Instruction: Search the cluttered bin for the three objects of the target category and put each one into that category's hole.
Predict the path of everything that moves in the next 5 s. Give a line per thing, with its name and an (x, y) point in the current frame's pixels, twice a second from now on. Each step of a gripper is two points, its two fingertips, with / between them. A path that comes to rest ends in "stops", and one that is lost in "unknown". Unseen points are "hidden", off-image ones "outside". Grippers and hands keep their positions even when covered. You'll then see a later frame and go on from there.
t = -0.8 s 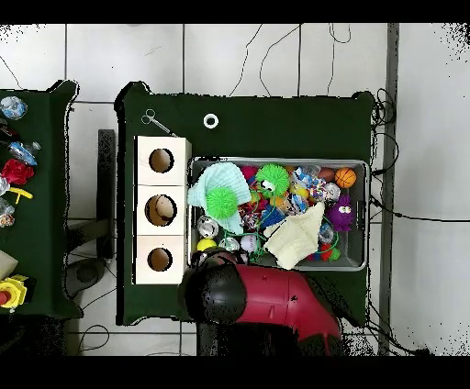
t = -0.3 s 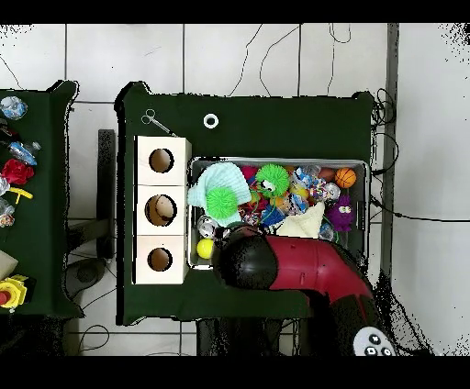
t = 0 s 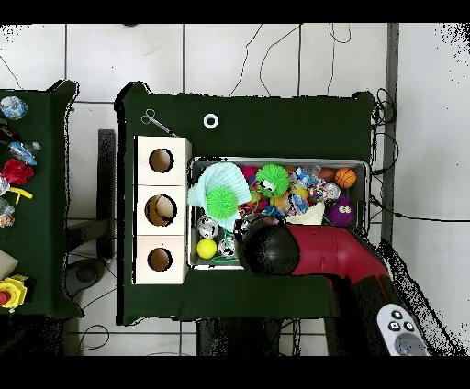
gripper: (254, 221)/(270, 219) (270, 222)/(285, 219) (268, 226)/(281, 223) (266, 217)/(281, 213) (261, 208)/(275, 203) (255, 211)/(269, 206) (250, 231)/(263, 226) (242, 242)/(255, 237) (246, 234)/(259, 227) (255, 223)/(269, 217) (247, 221)/(261, 214)

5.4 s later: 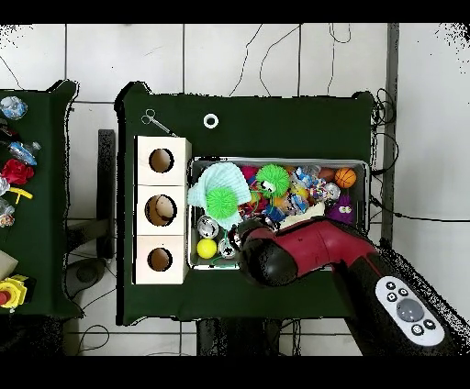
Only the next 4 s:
gripper: (241, 223)/(254, 215) (235, 227)/(247, 218) (236, 224)/(245, 213) (247, 212)/(256, 200) (245, 209)/(254, 197) (247, 220)/(255, 208) (258, 234)/(266, 223) (263, 231)/(264, 230) (263, 229)/(263, 228)

